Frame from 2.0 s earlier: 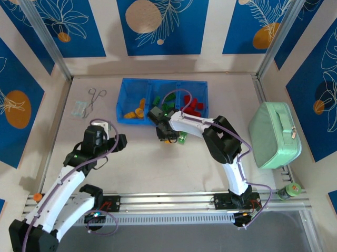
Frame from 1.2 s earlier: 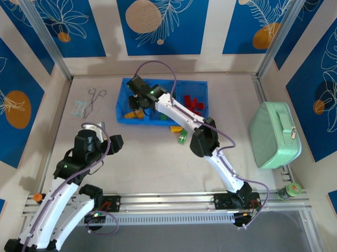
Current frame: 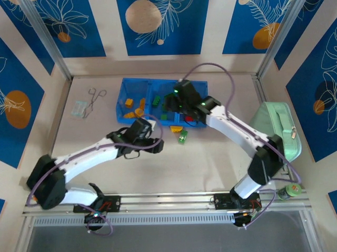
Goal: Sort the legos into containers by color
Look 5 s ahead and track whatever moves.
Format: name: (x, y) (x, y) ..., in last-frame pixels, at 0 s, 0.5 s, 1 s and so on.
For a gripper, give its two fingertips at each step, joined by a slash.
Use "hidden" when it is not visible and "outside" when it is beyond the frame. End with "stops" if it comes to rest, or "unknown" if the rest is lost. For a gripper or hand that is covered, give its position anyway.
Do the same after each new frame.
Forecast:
green lego brick: (182, 137) (182, 137) hidden hidden (174, 111) hidden hidden hidden hidden (164, 102) (164, 102)
robot's left gripper: (147, 141)/(160, 145) (175, 136)/(186, 141) (177, 139)/(185, 142) (178, 139)/(183, 141) (165, 115)/(170, 116) (160, 112)/(164, 113) (156, 102)/(169, 104) (139, 107)/(153, 109) (127, 126)/(141, 127) (125, 129)/(139, 130) (121, 133)/(135, 134)
robot's right gripper: (170, 103)/(183, 104) (200, 132)/(213, 136) (203, 136)/(215, 140) (204, 134)/(216, 138) (204, 135)/(216, 140) (202, 138)/(214, 142) (195, 140)/(208, 144) (186, 129)/(196, 131) (186, 124)/(195, 126) (172, 126)/(184, 126) (165, 126)/(177, 123)

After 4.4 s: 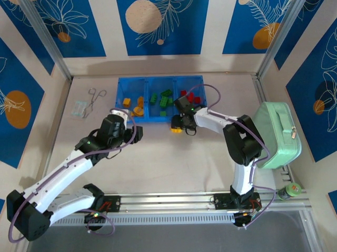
long yellow lego brick: (176, 130) (174, 130) (173, 132) (174, 136) (172, 137) (154, 121) (140, 112) (135, 111) stops
robot's left gripper: (125, 128)/(139, 129) (121, 132)/(135, 133) (120, 133)/(134, 134) (120, 134)/(134, 135) (118, 134)/(132, 135) (113, 137)/(127, 137) (111, 143)/(125, 143) (111, 145)/(125, 145) (110, 144)/(125, 144) (107, 137)/(124, 137) (99, 130)/(117, 130)
robot's right gripper: (176, 125)/(188, 126) (166, 125)/(178, 123) (163, 132)/(175, 127) (169, 134)/(177, 130) (171, 135)/(175, 133) (154, 119)/(157, 118) (136, 103)/(139, 103) (132, 97)/(143, 96) (138, 98)/(152, 96) (168, 102)/(184, 99) (196, 126)/(217, 121)

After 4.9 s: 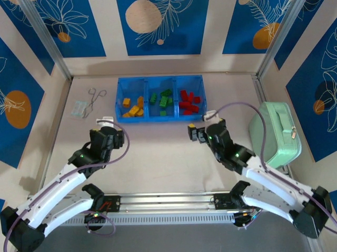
robot's left gripper: (100, 130)/(118, 130) (90, 136)/(108, 135) (86, 141)/(104, 139) (79, 144)/(98, 138) (79, 144)/(99, 138) (80, 142)/(99, 137) (80, 140)/(99, 134) (81, 135)/(99, 129) (87, 131)/(105, 126) (90, 128)/(107, 124) (95, 125)/(114, 124)
robot's right gripper: (194, 124)/(214, 120) (215, 134)/(236, 134) (219, 137)/(239, 137) (223, 139)/(244, 142) (225, 137)/(245, 141) (223, 135)/(242, 139) (222, 128)/(241, 131) (221, 122)/(240, 125) (222, 119)/(241, 122) (226, 118)/(244, 122) (217, 122)/(236, 123)

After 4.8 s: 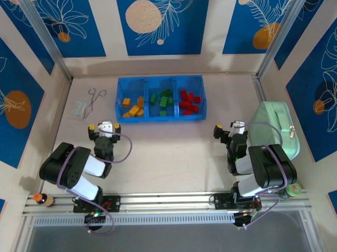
robot's left gripper: (94, 125)/(113, 124) (97, 124)/(117, 124) (98, 124)/(117, 124) (97, 123)/(116, 123) (94, 118)/(113, 117) (96, 126)/(115, 126) (96, 119)/(114, 118) (100, 120)/(118, 121) stops
robot's right gripper: (221, 125)/(239, 128) (212, 121)/(230, 120) (218, 113)/(236, 114) (216, 116)/(233, 116) (216, 116)/(234, 116) (216, 116)/(234, 117) (216, 116)/(234, 117) stops

